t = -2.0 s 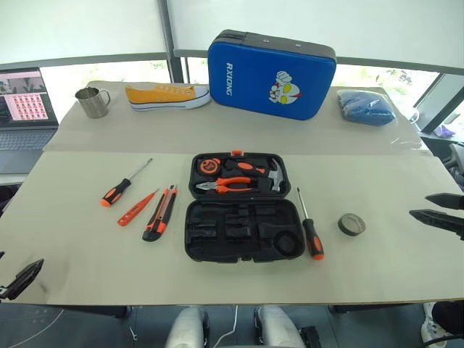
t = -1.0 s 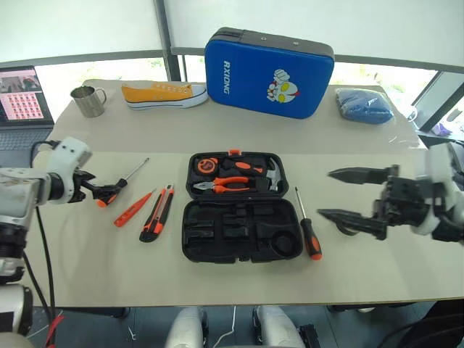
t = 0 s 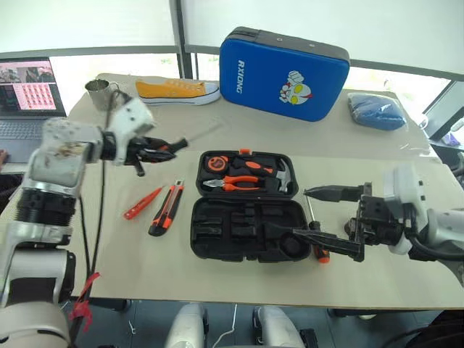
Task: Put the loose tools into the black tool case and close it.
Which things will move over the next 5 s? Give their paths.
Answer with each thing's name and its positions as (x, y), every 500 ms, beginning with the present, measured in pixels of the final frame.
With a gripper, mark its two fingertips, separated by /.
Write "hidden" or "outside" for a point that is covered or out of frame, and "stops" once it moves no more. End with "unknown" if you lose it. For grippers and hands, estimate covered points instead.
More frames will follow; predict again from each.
small black and orange screwdriver: (176, 147) (206, 181) (231, 207) (228, 207) (231, 207) (235, 207) (231, 206) (229, 206) stops
large black and orange screwdriver: (317, 233) (316, 232) (316, 232) (315, 232) (316, 232) (318, 233) (315, 232) (313, 231) (302, 220) (284, 206) (272, 206)
left gripper: (176, 156)/(169, 144) (198, 187)/(196, 178) (217, 212)/(218, 204) (226, 207)/(226, 202) (230, 208)/(231, 203) (235, 208)/(236, 204) (216, 212)/(222, 183) (215, 220)/(223, 183) (209, 223)/(215, 185) (196, 229)/(202, 191) (181, 239)/(187, 199)
right gripper: (292, 231)/(302, 193) (298, 231)/(311, 196) (303, 231)/(318, 198) (301, 236)/(317, 202) (303, 235)/(319, 202) (304, 233)/(321, 202) (326, 252)/(355, 237) (314, 251)/(344, 243) (302, 237)/(323, 228) (292, 222)/(303, 208) (285, 218)/(288, 204)

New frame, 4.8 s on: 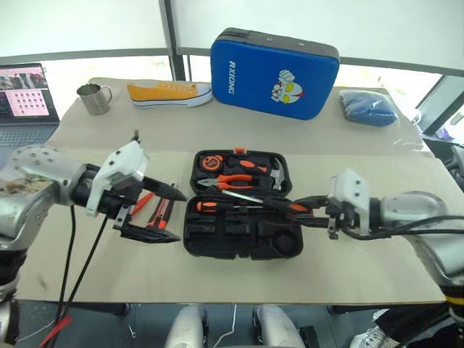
large black and orange screwdriver: (274, 203) (269, 210) (264, 215) (263, 215) (262, 216) (261, 216) (264, 216) stops
orange voltage tester pen: (138, 207) (138, 207) (138, 207) (138, 207) (137, 207) (137, 207) (142, 205) (145, 203) (141, 201) (152, 201) (184, 211)
left gripper: (181, 239)/(188, 199) (181, 239)/(185, 198) (181, 238)/(183, 197) (183, 235)/(184, 195) (184, 233)/(185, 194) (180, 229)/(177, 193) (123, 235)/(103, 210) (105, 218)/(82, 199) (128, 210)/(116, 198) (147, 207)/(141, 198) (174, 216)/(172, 207)
right gripper: (287, 217)/(291, 202) (282, 220)/(283, 206) (278, 225)/(275, 209) (259, 215)/(262, 200) (252, 213)/(255, 205) (250, 205)/(253, 200) (258, 212)/(259, 185) (262, 225)/(263, 184) (260, 231)/(264, 189) (262, 235)/(269, 194) (269, 242)/(279, 203)

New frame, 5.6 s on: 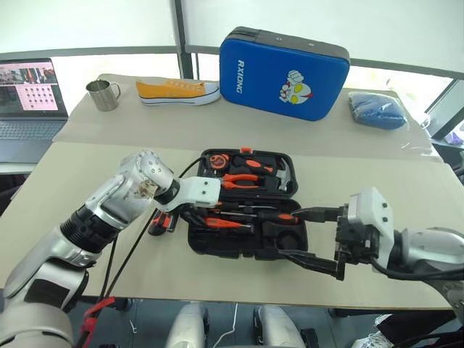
left gripper: (207, 226)/(208, 217) (209, 223)/(211, 214) (214, 232)/(219, 209) (218, 217)/(216, 208) (217, 214)/(215, 209) (220, 219)/(218, 215) (223, 219)/(221, 215) (226, 220)/(224, 215) (183, 196)/(177, 180) (136, 210)/(118, 190) (162, 216)/(142, 197)
right gripper: (278, 251)/(291, 213) (276, 248)/(288, 210) (274, 244)/(287, 208) (275, 242)/(289, 207) (277, 242)/(291, 208) (278, 242)/(291, 209) (278, 242)/(291, 209) (278, 242)/(291, 209) (275, 235)/(289, 201) (268, 235)/(277, 199) (267, 240)/(275, 205)

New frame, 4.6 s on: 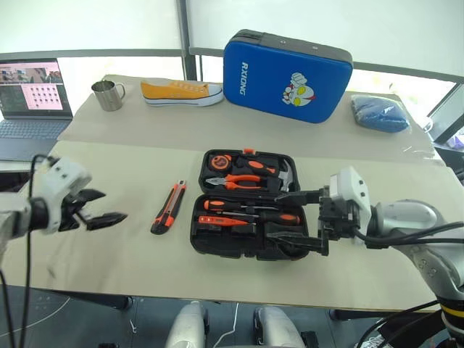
orange and black utility knife: (169, 208) (161, 212) (161, 202) (182, 206) (233, 235) (229, 240) (230, 244) (231, 242) stops
left gripper: (128, 215)/(106, 194) (170, 217)/(151, 197) (168, 208)/(152, 193) (181, 214)/(171, 198) (215, 244)/(220, 225) (214, 247)/(216, 232) (220, 254)/(218, 232) (232, 233)/(231, 228) (229, 240)/(230, 234) (227, 242)/(229, 237) (210, 221)/(210, 206)
right gripper: (266, 236)/(274, 199) (267, 241)/(276, 206) (268, 241)/(278, 205) (273, 246)/(283, 210) (280, 259)/(291, 222) (279, 256)/(293, 221) (279, 255)/(293, 221) (280, 253)/(294, 218) (280, 255)/(294, 220) (281, 255)/(296, 220) (323, 261)/(342, 232)

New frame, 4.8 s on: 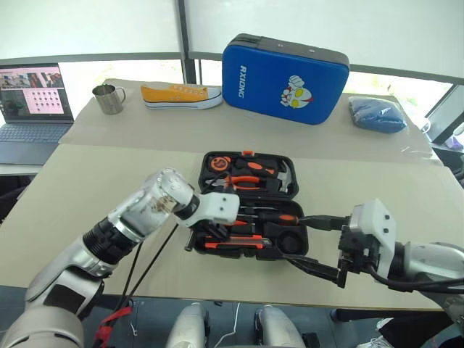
small black and orange screwdriver: (233, 207) (233, 207) (227, 208) (229, 208) (228, 207) (228, 207) (228, 207) (228, 207) (228, 207) (227, 225) (227, 236)
large black and orange screwdriver: (268, 218) (268, 218) (262, 217) (265, 217) (265, 217) (265, 217) (265, 217) (265, 217) (265, 217) (266, 234) (266, 244)
orange voltage tester pen: (223, 223) (223, 223) (218, 223) (220, 223) (219, 223) (219, 223) (219, 223) (219, 223) (219, 223) (218, 243) (218, 255)
orange and black utility knife: (233, 241) (233, 241) (228, 242) (230, 242) (229, 242) (229, 242) (229, 242) (229, 242) (229, 242) (230, 264) (230, 278)
roll of black tape: hidden (360, 231) (353, 226) (357, 228) (350, 226) (307, 235) (288, 241) (288, 243) (288, 243) (292, 261) (295, 273)
black tool case: (249, 208) (249, 208) (244, 207) (246, 207) (245, 207) (245, 207) (245, 207) (245, 207) (245, 207) (246, 225) (246, 236)
left gripper: (226, 240)/(228, 235) (186, 194)/(183, 163) (198, 207)/(199, 172) (203, 214)/(204, 177) (205, 220)/(208, 179) (207, 222)/(210, 181) (207, 221)/(209, 181) (193, 216)/(190, 193) (188, 215)/(188, 209) (186, 235)/(186, 229) (185, 233)/(179, 224)
right gripper: (282, 255)/(297, 220) (384, 269)/(410, 249) (364, 250)/(386, 227) (347, 239)/(361, 228) (337, 230)/(345, 225) (295, 244)/(303, 237) (277, 253)/(283, 227) (302, 226)/(307, 208) (299, 210)/(301, 207) (304, 232)/(304, 227) (303, 232)/(306, 223)

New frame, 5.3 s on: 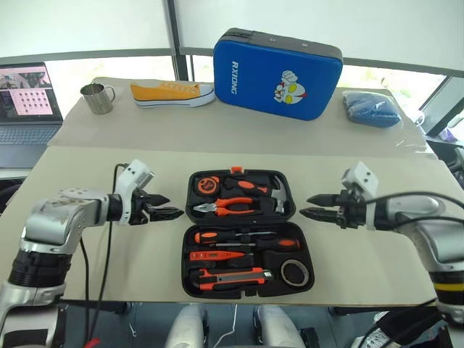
small black and orange screwdriver: (227, 236) (227, 236) (228, 230) (229, 222) hidden hidden hidden hidden hidden hidden hidden
large black and orange screwdriver: (266, 244) (266, 244) (266, 239) (267, 233) hidden hidden hidden hidden hidden hidden hidden
orange voltage tester pen: (218, 255) (218, 255) (219, 248) (220, 238) hidden hidden hidden hidden hidden hidden hidden
orange and black utility knife: (230, 278) (230, 278) (230, 270) (230, 259) hidden hidden hidden hidden hidden hidden hidden
roll of black tape: (294, 273) (294, 273) (294, 267) (293, 260) hidden hidden hidden hidden hidden hidden hidden
black tool case: (246, 236) (246, 236) (247, 225) (248, 211) (243, 219) (238, 240) (241, 246) (241, 241) (246, 232) stops
left gripper: (184, 212)/(170, 200) (196, 209)/(186, 201) (198, 198)/(191, 193) (197, 189)/(192, 184) (186, 198)/(179, 191) (172, 219)/(159, 207) (143, 216)/(123, 197) (186, 202)/(183, 194) (208, 216)/(205, 210) (233, 214)/(230, 208) (241, 221)/(238, 214)
right gripper: (299, 211)/(306, 200) (290, 203)/(297, 195) (291, 199)/(297, 194) (297, 193)/(302, 188) (300, 217)/(304, 207) (303, 249)/(311, 232) (315, 318)/(317, 284) (293, 279)/(295, 273) (292, 248)/(294, 244) (288, 256)/(290, 252) (278, 259)/(280, 254)

